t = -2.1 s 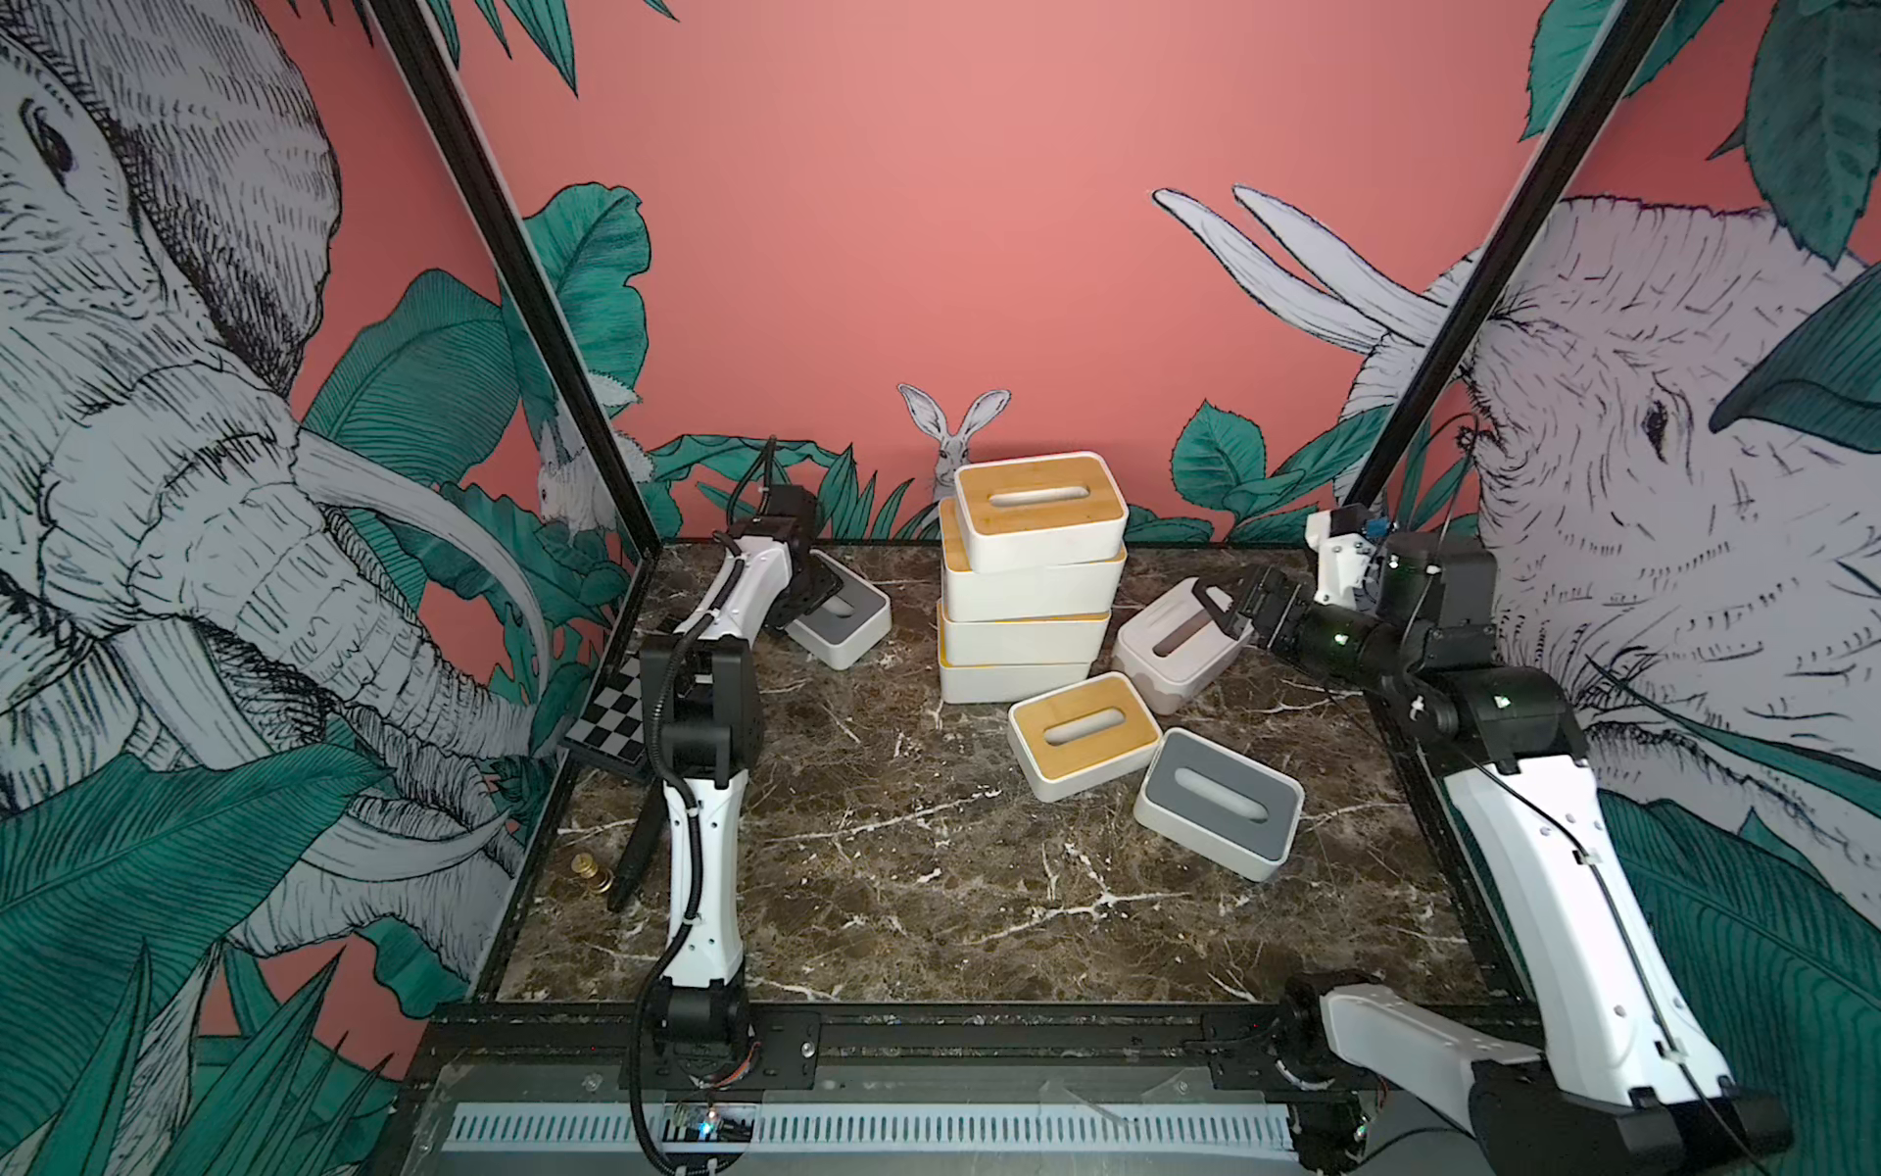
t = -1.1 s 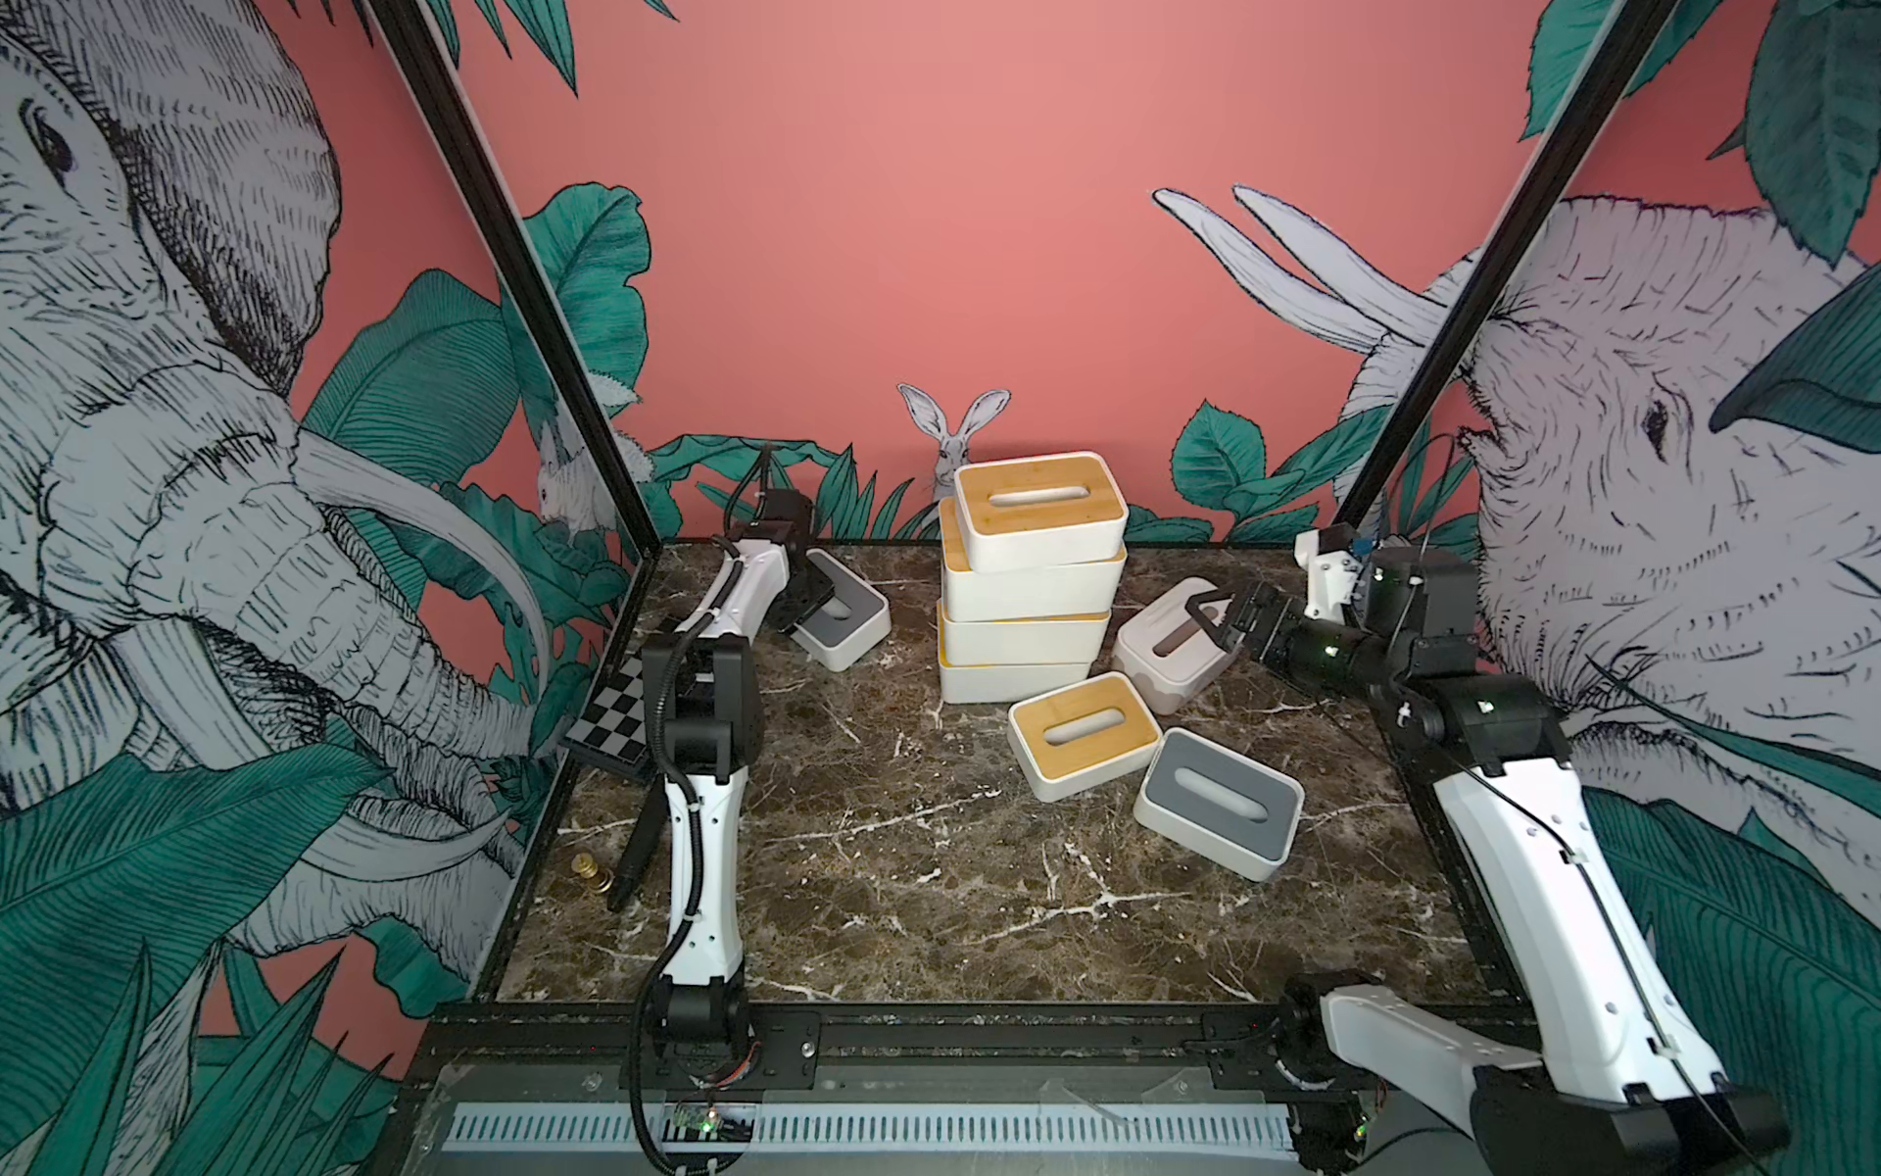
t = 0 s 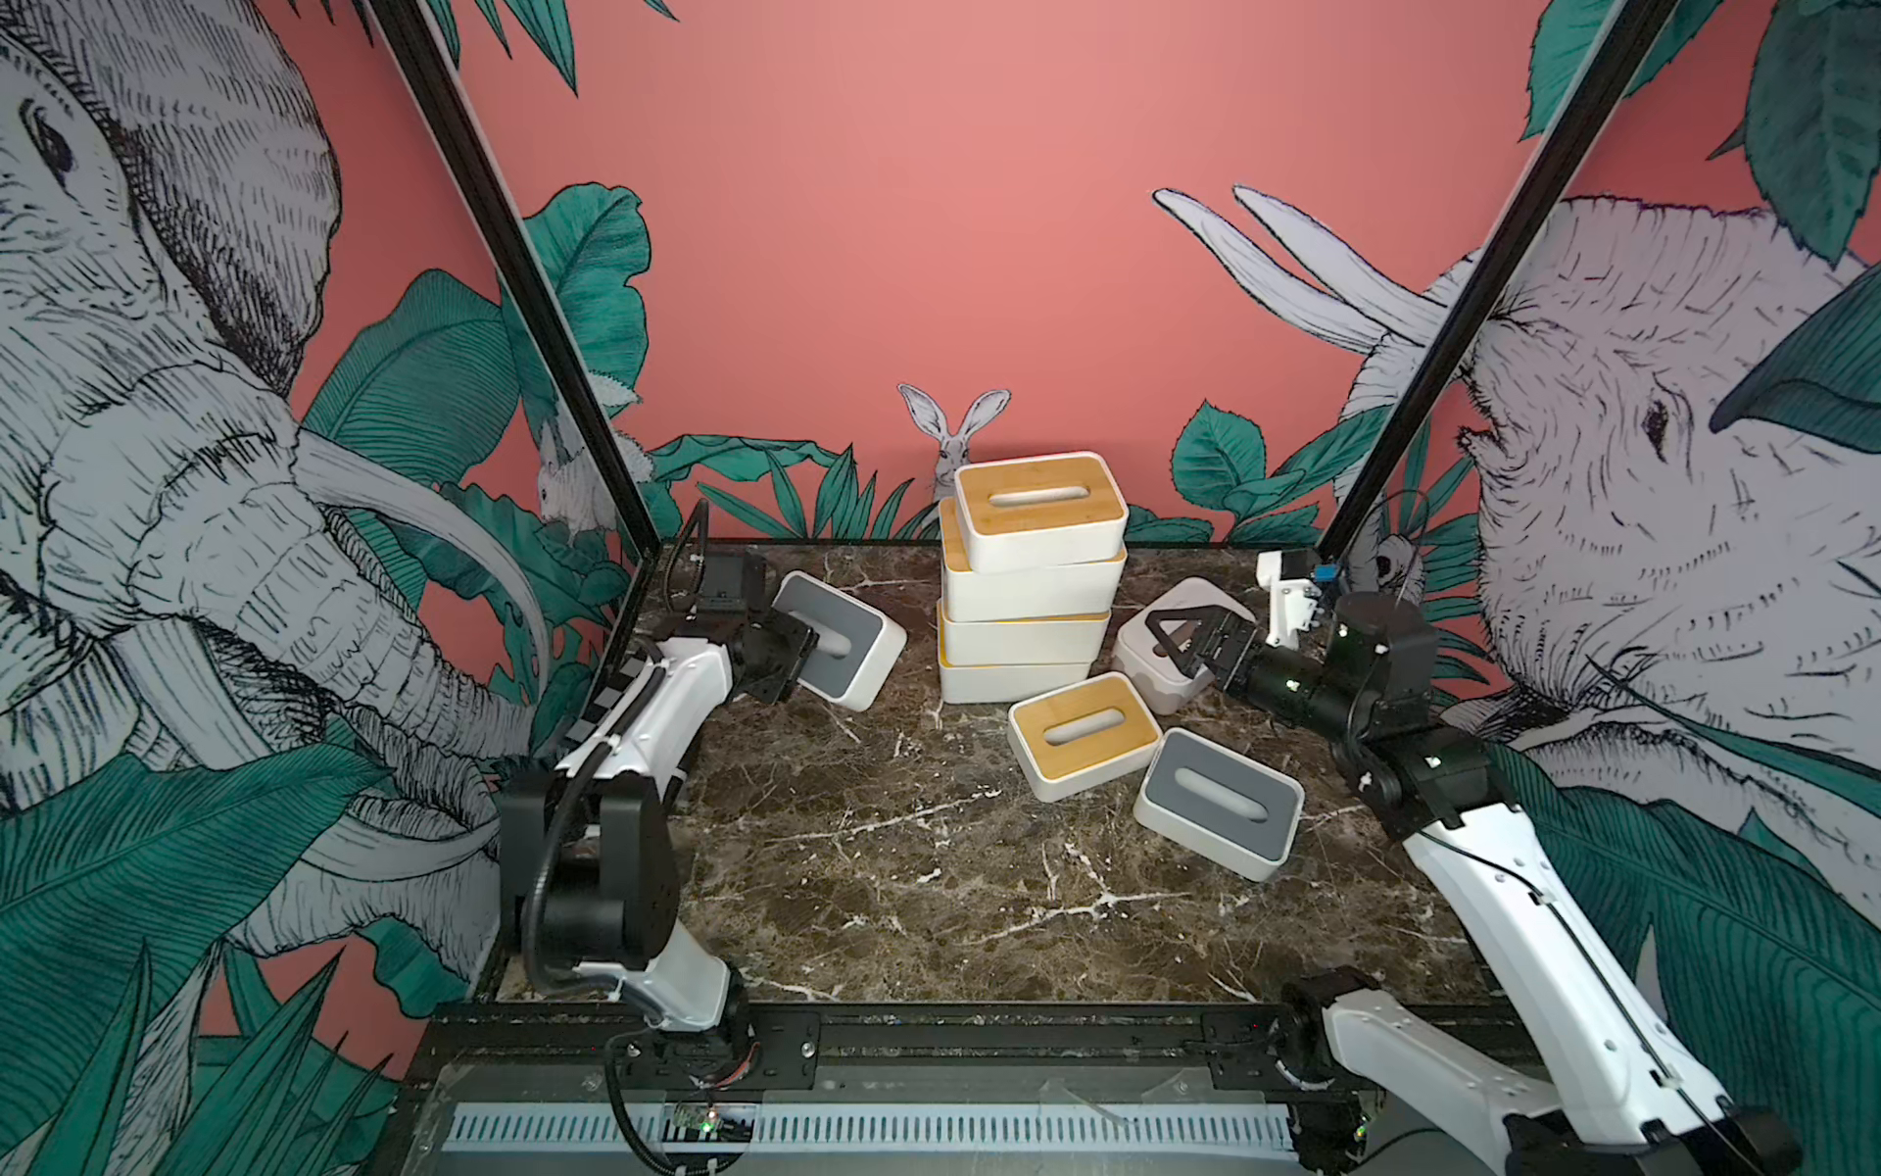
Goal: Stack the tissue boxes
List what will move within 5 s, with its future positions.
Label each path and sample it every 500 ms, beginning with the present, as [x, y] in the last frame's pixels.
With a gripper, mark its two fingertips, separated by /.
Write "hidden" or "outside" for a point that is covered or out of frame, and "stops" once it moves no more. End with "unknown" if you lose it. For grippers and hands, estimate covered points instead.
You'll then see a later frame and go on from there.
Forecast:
white tissue box with gray lid: [838, 638] [829, 617] [856, 618] [868, 615] [873, 618] [878, 622] [936, 558] [1021, 443] [1045, 437] [1051, 441] [1056, 448]
robot's left gripper: [798, 676]/[813, 644] [799, 664]/[809, 627] [838, 663]/[849, 626] [838, 659]/[847, 621] [841, 660]/[850, 623] [843, 669]/[852, 630] [817, 661]/[839, 598] [673, 638]/[728, 579] [759, 616]/[829, 579] stops
robot's right gripper: [1149, 618]/[1192, 642] [1008, 668]/[1054, 658] [905, 658]/[955, 638] [898, 642]/[939, 633] [896, 634]/[929, 630] [899, 641]/[931, 635] [917, 632]/[951, 625] [1059, 468]/[1085, 477] [1100, 416]/[1110, 444] [1113, 422]/[1120, 454] [1111, 435]/[1118, 467]

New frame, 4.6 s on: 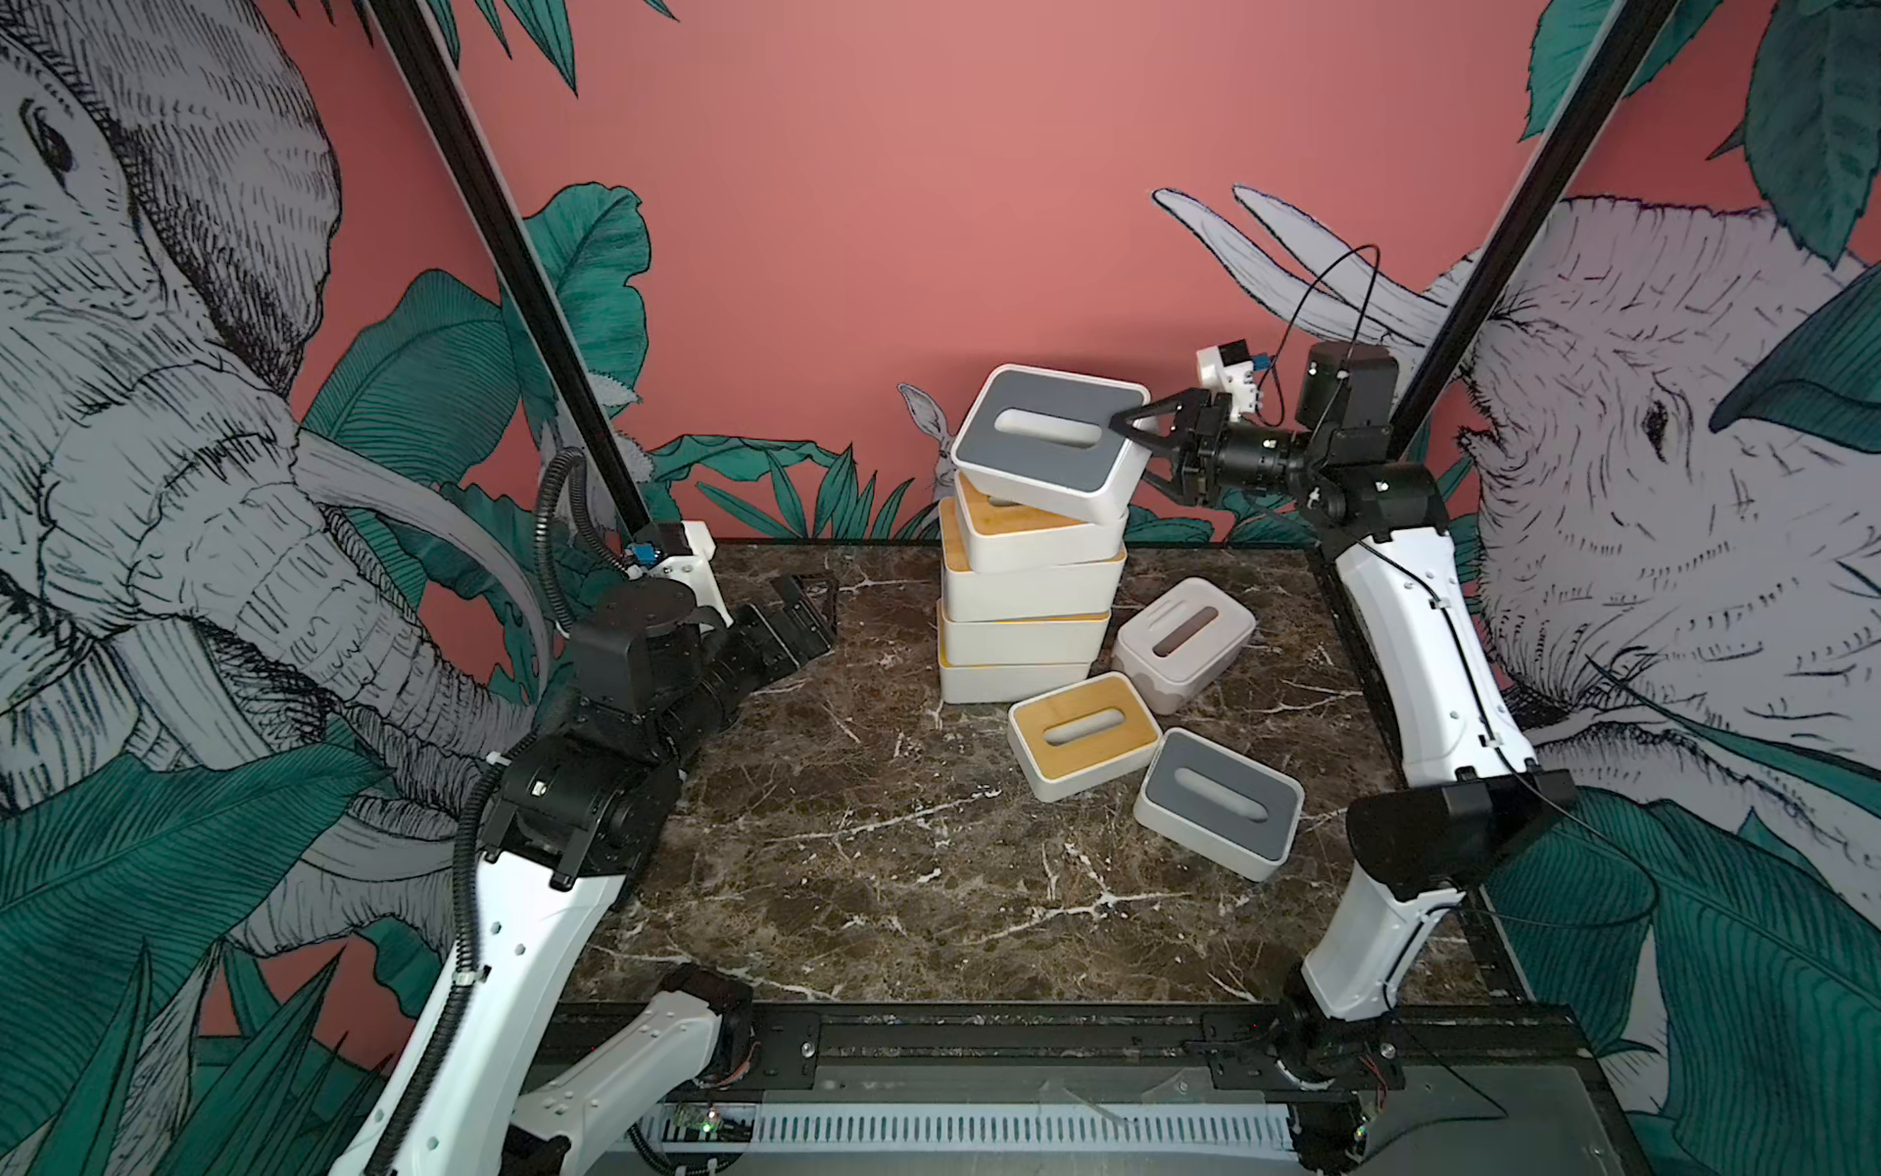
robot's left gripper: [764, 614]/[833, 577] [767, 622]/[836, 585] [768, 625]/[836, 587] [770, 627]/[838, 588] [796, 606]/[863, 570] [865, 519]/[929, 491] [913, 465]/[973, 442] [946, 445]/[1000, 423] [966, 444]/[1018, 422] [973, 460]/[1025, 437] [971, 459]/[1025, 437]
robot's right gripper: [1114, 423]/[1121, 455] [1110, 435]/[1117, 467] [1113, 441]/[1121, 481] [1125, 450]/[1137, 496] [1135, 458]/[1161, 505] [1142, 441]/[1175, 486] [1118, 422]/[1149, 467] [1112, 402]/[1139, 449] [1108, 393]/[1132, 442] stops

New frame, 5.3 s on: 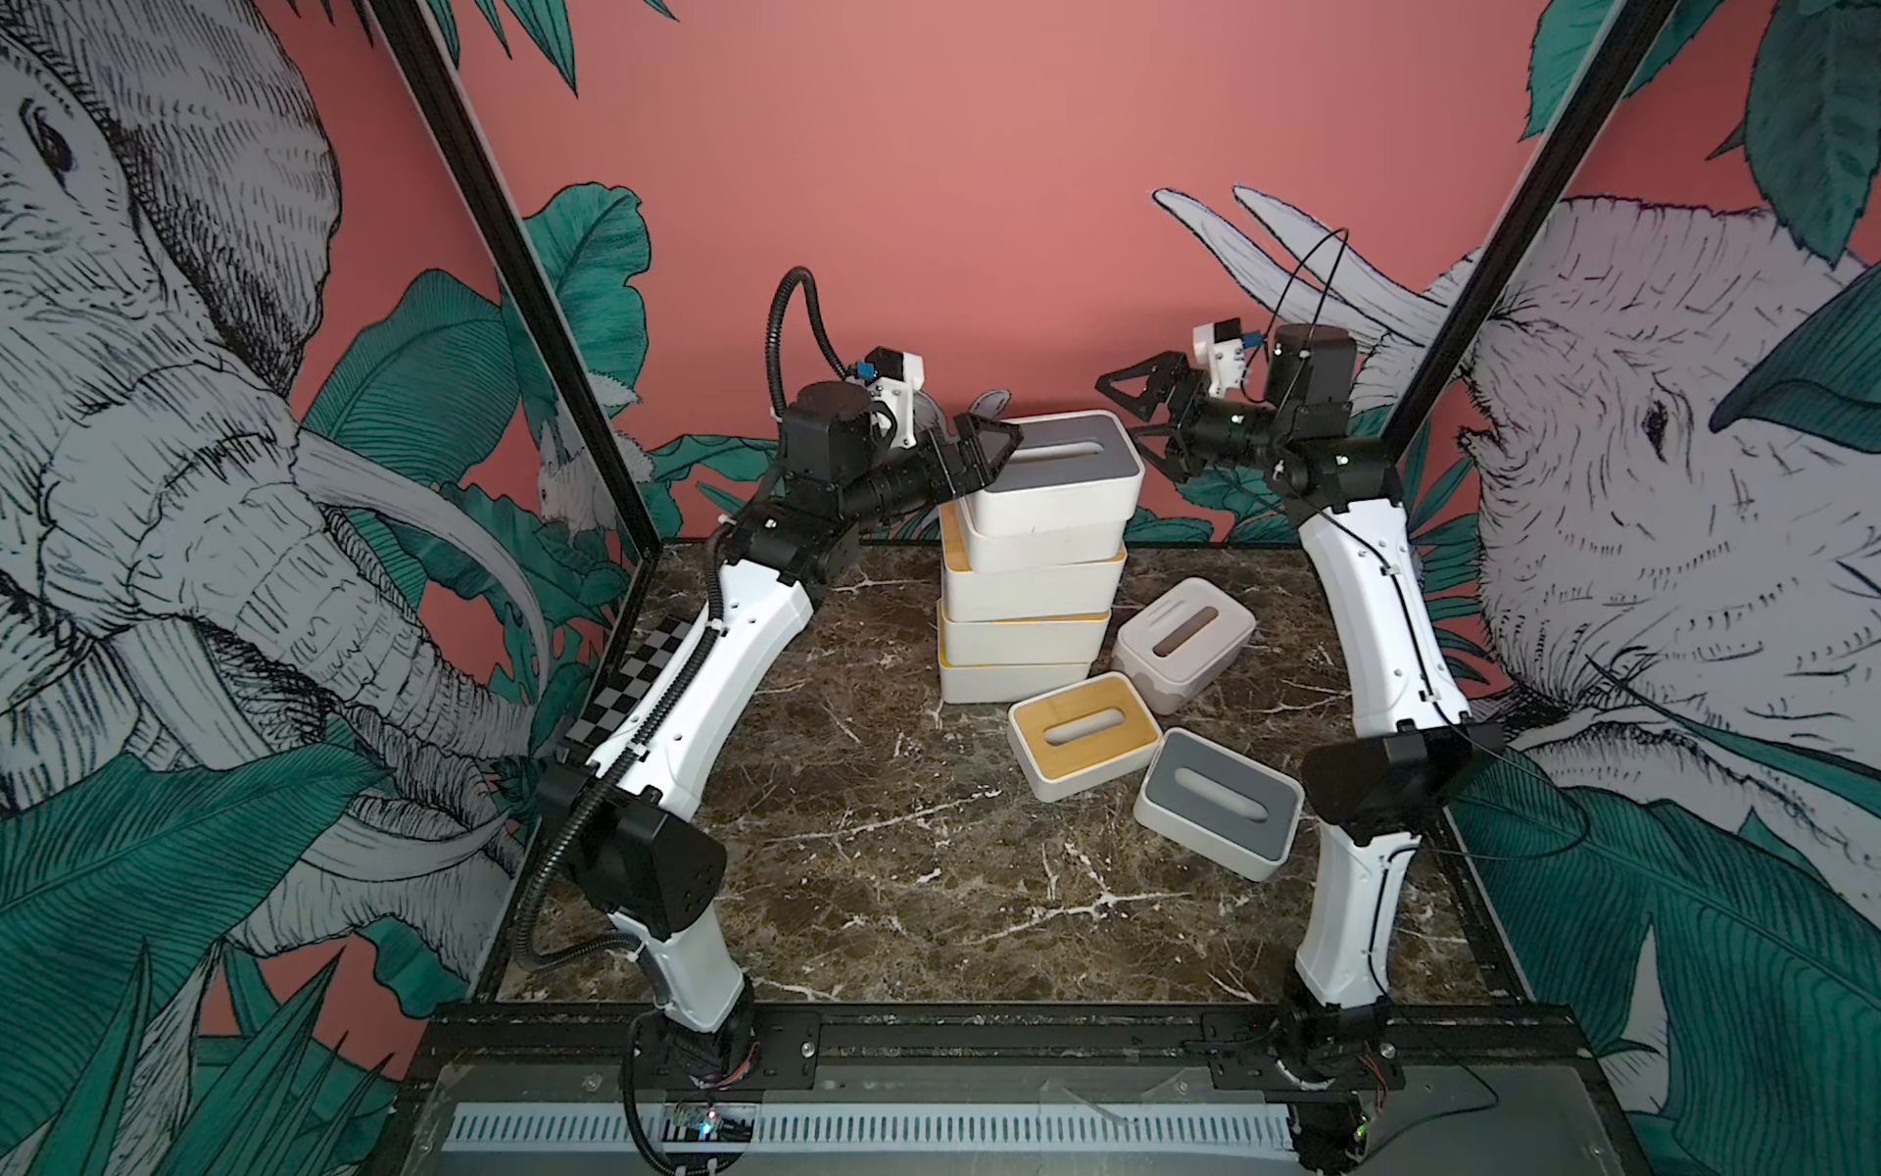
robot's left gripper: [969, 458]/[1024, 436] [966, 453]/[1022, 430] [900, 487]/[952, 462] [949, 494]/[1001, 467] [959, 480]/[1010, 451] [962, 478]/[1012, 449] [914, 538]/[946, 513] [975, 575]/[980, 570] [988, 564]/[991, 561] [987, 553]/[990, 549] [973, 548]/[978, 543]
robot's right gripper: [1097, 383]/[1121, 433] [1094, 382]/[1118, 432] [1100, 393]/[1127, 442] [1135, 394]/[1164, 443] [1149, 422]/[1179, 469] [1144, 432]/[1174, 480] [1146, 437]/[1175, 484] [1146, 452]/[1175, 499] stops

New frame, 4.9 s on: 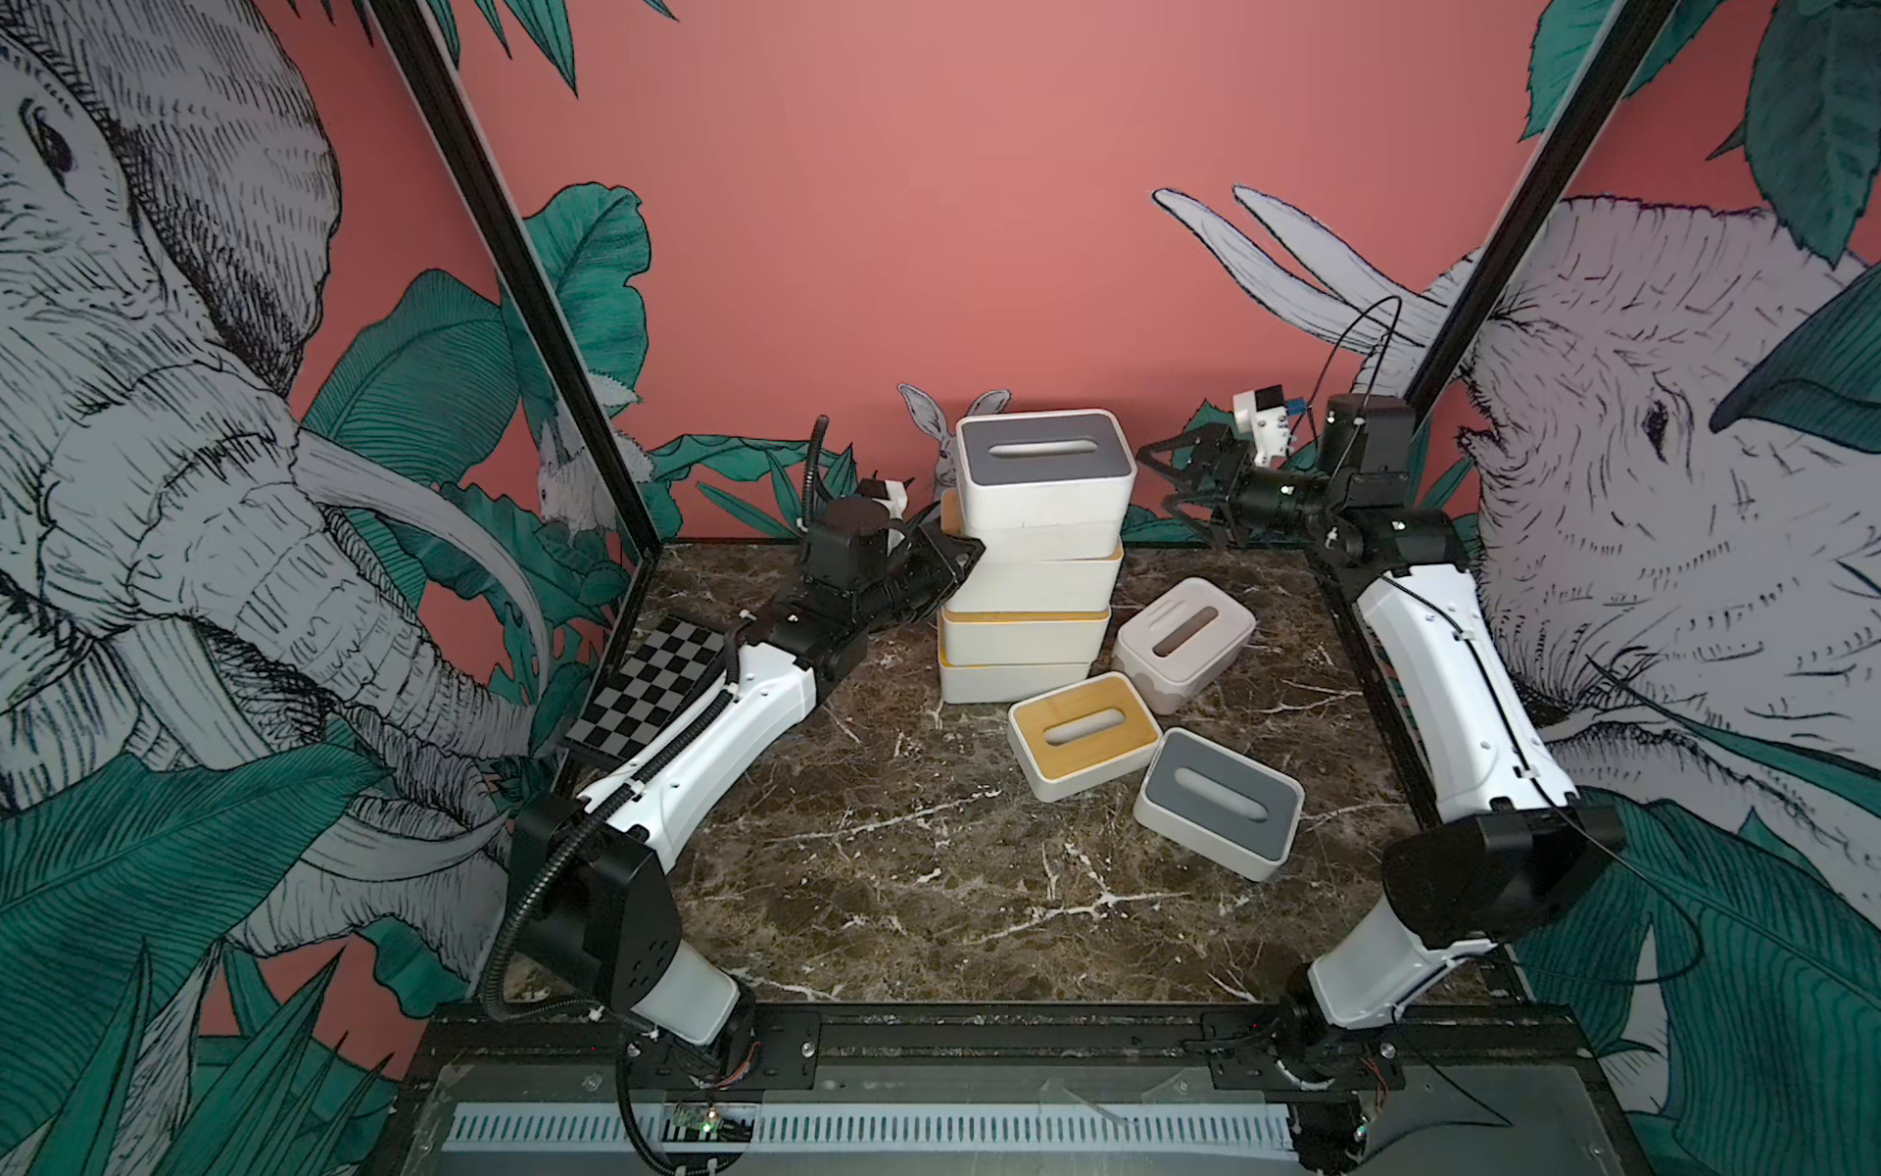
robot's left gripper: [975, 548]/[979, 544] [949, 552]/[956, 545] [894, 553]/[912, 538] [967, 575]/[976, 569] [980, 542]/[989, 536] [888, 545]/[905, 528] [904, 532]/[926, 509] [922, 527]/[942, 504] [933, 543]/[954, 520] stops
robot's right gripper: [1139, 455]/[1162, 500] [1140, 457]/[1165, 503] [1151, 478]/[1178, 527] [1151, 475]/[1178, 524] [1150, 475]/[1176, 524] [1155, 465]/[1183, 516] [1145, 470]/[1169, 525] [1122, 463]/[1142, 518] [1114, 454]/[1131, 511] stops

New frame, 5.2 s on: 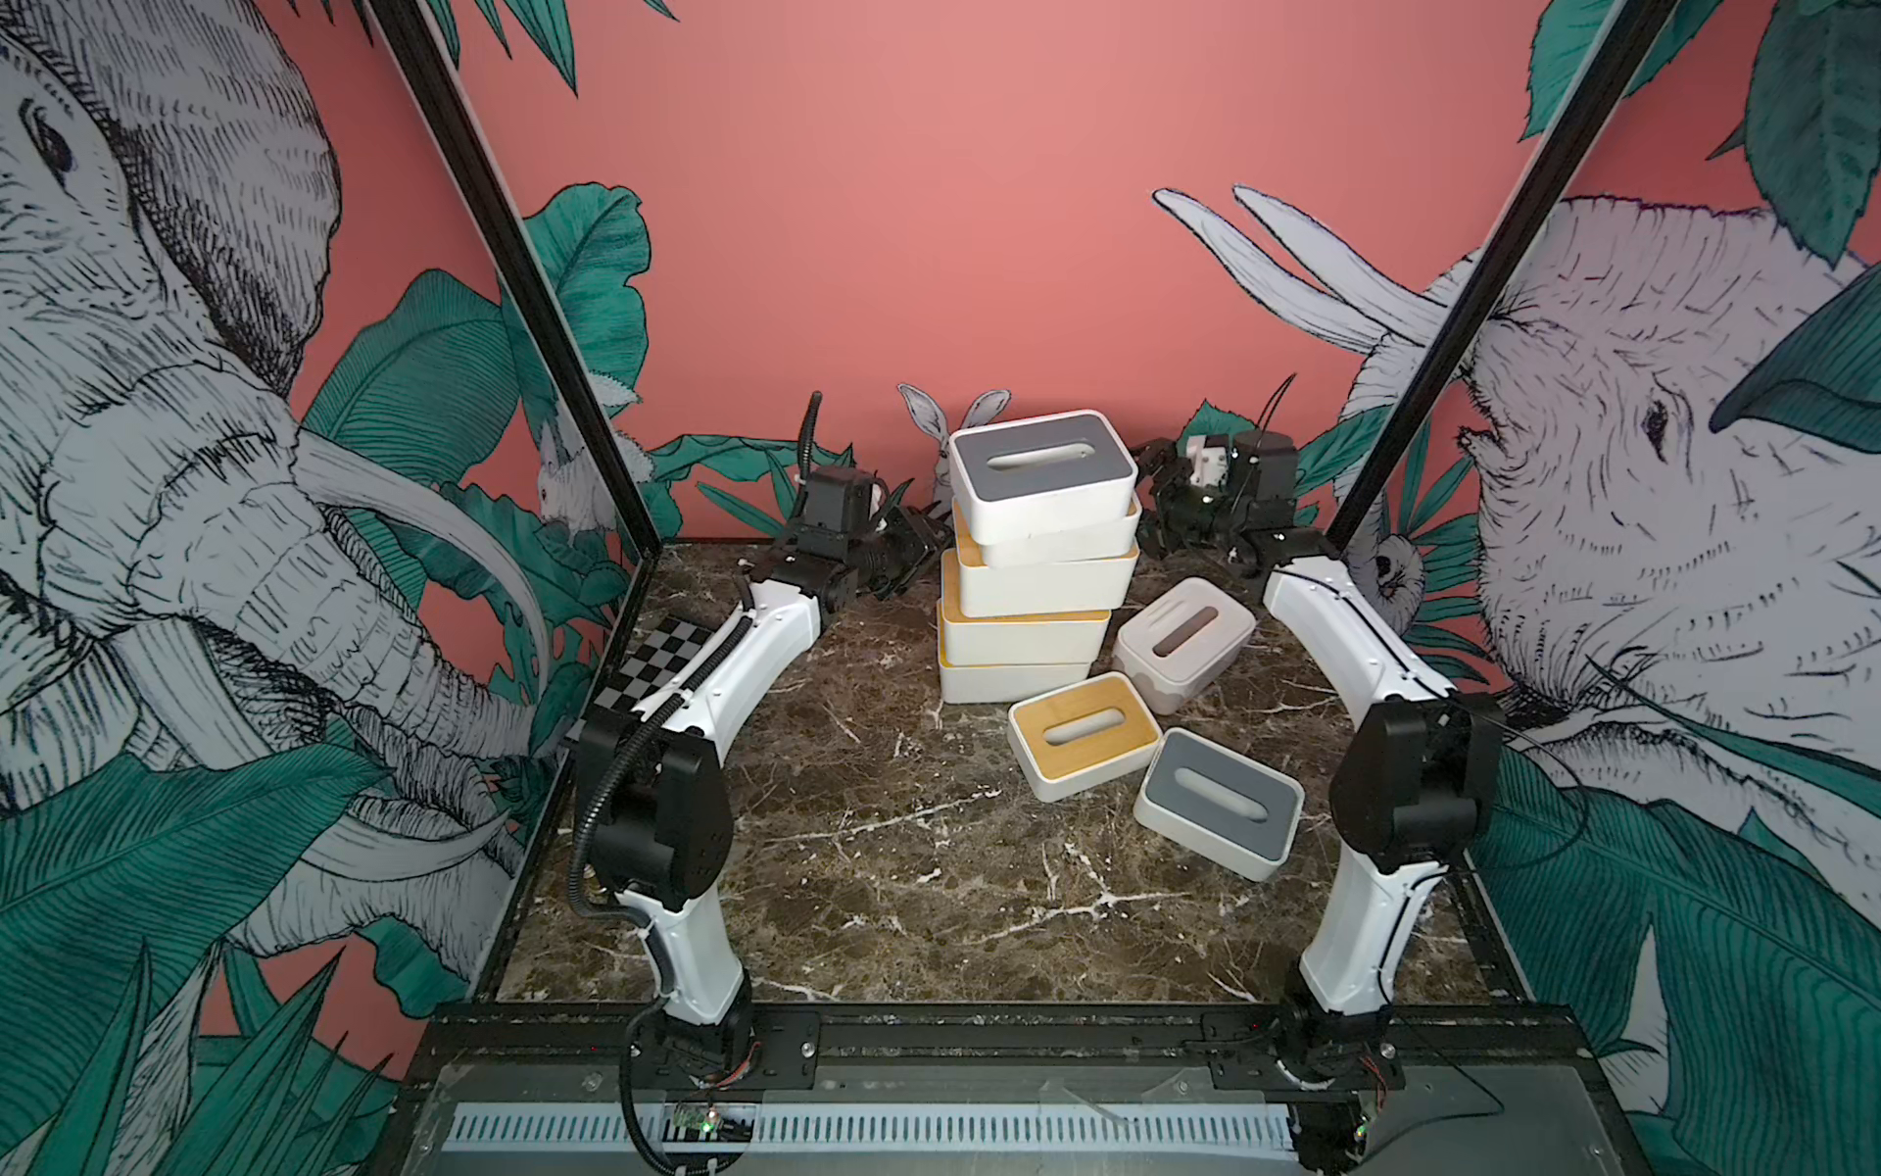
robot's left gripper: [935, 557]/[956, 533] [933, 557]/[954, 533] [919, 556]/[939, 531] [889, 513]/[911, 488] [904, 497]/[926, 472] [933, 484]/[951, 465] [915, 496]/[935, 479] [987, 556]/[996, 550] [1002, 530]/[1010, 524] [992, 523]/[1000, 517] [976, 543]/[1000, 529]
robot's right gripper: [1099, 457]/[1114, 514] [1096, 461]/[1113, 518] [1082, 462]/[1100, 519] [1111, 456]/[1133, 514] [1144, 442]/[1168, 500] [1160, 448]/[1182, 507] [1166, 461]/[1191, 516] [1167, 480]/[1197, 532] [1171, 497]/[1204, 545] [1171, 507]/[1204, 554] [1213, 562]/[1266, 608]

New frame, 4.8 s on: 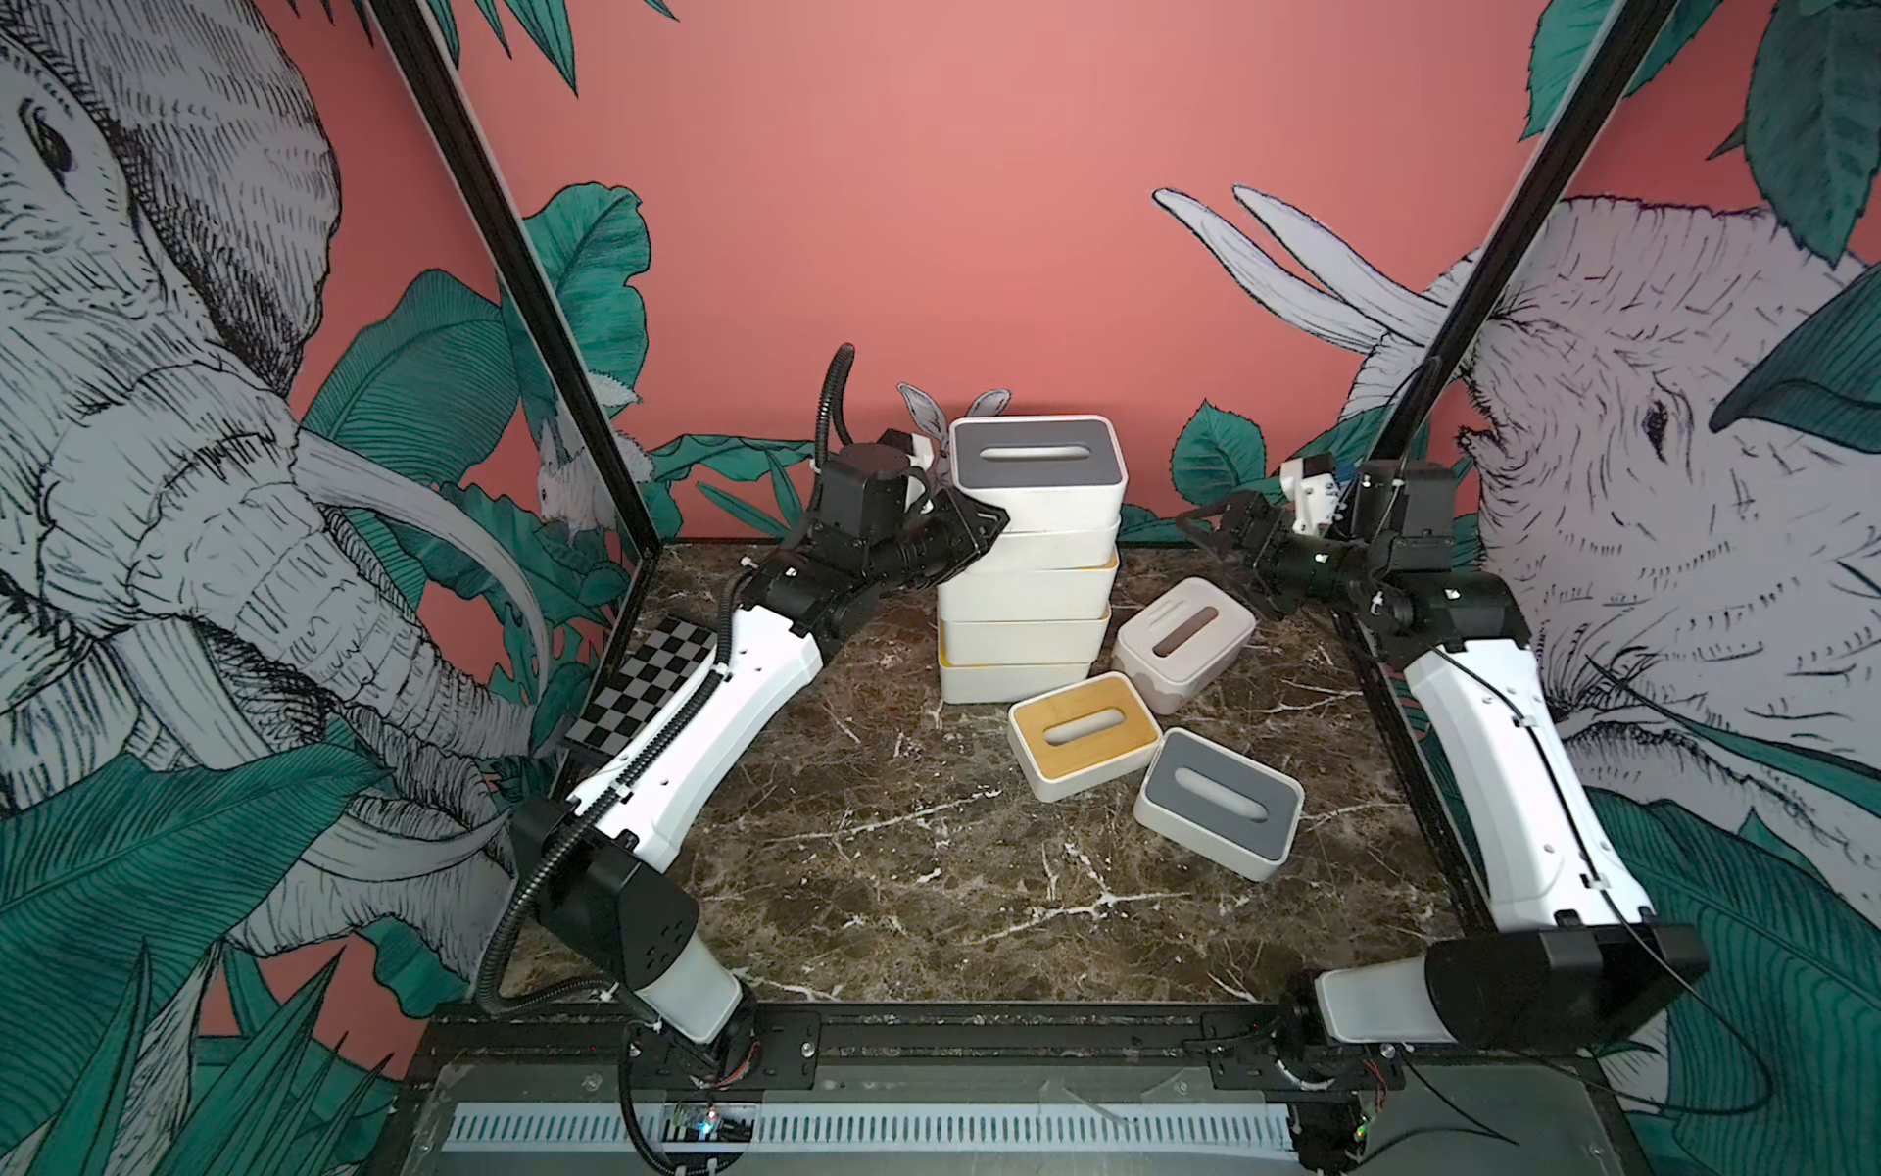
robot's left gripper: [995, 524]/[1006, 515] [895, 600]/[959, 582] [879, 640]/[949, 621] [877, 657]/[946, 637] [870, 658]/[938, 636] [871, 669]/[938, 645] [876, 671]/[941, 646] [888, 686]/[949, 663] [967, 739]/[1015, 723] [988, 741]/[1036, 727] [987, 736]/[1036, 724]
robot's right gripper: [1178, 521]/[1217, 568] [1250, 720]/[1319, 776] [1260, 816]/[1293, 894] [1241, 794]/[1256, 866] [1224, 805]/[1236, 870] [1223, 800]/[1232, 859] [1219, 805]/[1226, 858] [1225, 807]/[1230, 853] [1231, 790]/[1234, 831] [1221, 788]/[1230, 849] [1205, 800]/[1214, 851]

